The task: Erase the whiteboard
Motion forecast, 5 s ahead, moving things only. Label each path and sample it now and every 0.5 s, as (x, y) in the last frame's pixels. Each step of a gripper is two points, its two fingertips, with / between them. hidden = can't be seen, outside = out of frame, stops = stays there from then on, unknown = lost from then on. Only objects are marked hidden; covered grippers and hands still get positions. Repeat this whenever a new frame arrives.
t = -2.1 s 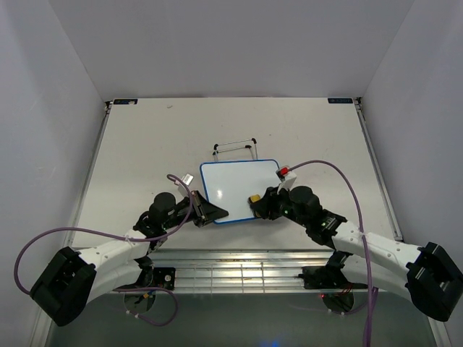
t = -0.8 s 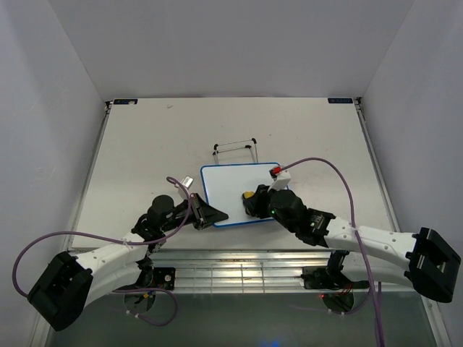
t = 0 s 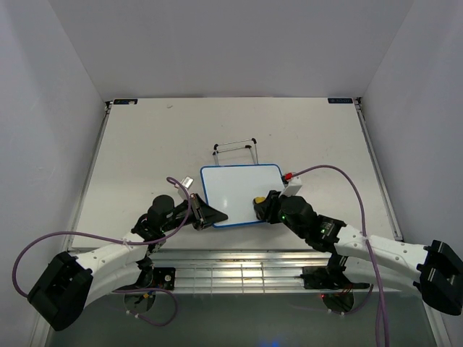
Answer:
yellow eraser: (260, 206) (251, 204) (259, 200) (268, 196) (273, 201) (266, 208) (279, 204) (254, 206) (249, 197) (249, 190) (240, 200)
robot's right gripper: (255, 206)/(262, 205) (247, 201)/(254, 200) (277, 197)/(284, 197) (257, 196)/(263, 193) (274, 199)/(281, 197) (258, 206)/(264, 204) (281, 201)/(287, 201) (252, 207)/(258, 206) (238, 194)/(245, 193) (256, 188)/(263, 187) (216, 206)/(222, 203)

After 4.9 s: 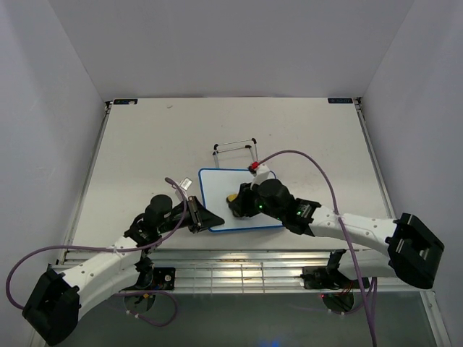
blue-framed whiteboard: (242, 200) (245, 194) (240, 171) (219, 159) (209, 156) (209, 161) (229, 165) (251, 152) (249, 152) (245, 156) (241, 140)
yellow eraser: (235, 204) (262, 184) (303, 176) (318, 191) (319, 198) stops
robot's left gripper: (224, 221)/(224, 220) (224, 219)/(225, 219) (216, 206)/(217, 206) (202, 199)/(203, 199) (193, 197)/(194, 197) (193, 200)/(194, 200) (207, 205)/(207, 206) (222, 185)/(223, 186) (212, 160)/(212, 161) (214, 166)/(214, 166) (213, 152)/(213, 152)
robot's right gripper: (229, 204)/(236, 202) (259, 184)/(265, 183) (299, 174)/(306, 175) (316, 187)/(323, 189) (317, 193)/(329, 197) (316, 185)/(335, 191) (300, 183)/(320, 184) (303, 193)/(323, 193) (309, 191)/(331, 189) stops

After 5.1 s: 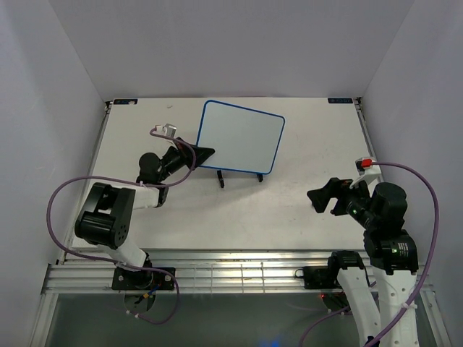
blue-framed whiteboard: (240, 137) (242, 134) (242, 139) (244, 141) (239, 144) (238, 146) (237, 149) stops
robot's left gripper: (213, 149)/(214, 149) (216, 144)/(216, 144) (216, 149)/(217, 149) (216, 153)/(216, 154) (212, 159)/(213, 159) (211, 167)/(212, 168) (214, 168)/(215, 169) (208, 168)/(212, 170) (193, 167)/(205, 169) (151, 145)/(167, 136) (120, 161)/(144, 152)
robot's right gripper: (309, 191)/(331, 189) (308, 191)/(329, 189) (306, 189)/(327, 187) (305, 190)/(326, 188) (303, 192)/(323, 189) (303, 192)/(323, 189) (302, 192)/(322, 189) (302, 192)/(322, 189) (302, 192)/(322, 189) (307, 190)/(329, 190) (320, 177)/(345, 179)

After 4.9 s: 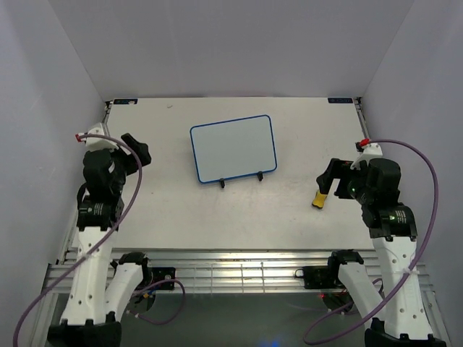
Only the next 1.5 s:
robot's left gripper: (121, 155)/(144, 145) (124, 185)/(151, 183) (111, 190)/(141, 189) (111, 190)/(141, 188)
robot's right gripper: (318, 178)/(343, 180) (328, 188)/(356, 186) (344, 197)/(374, 196) (348, 199)/(380, 200)

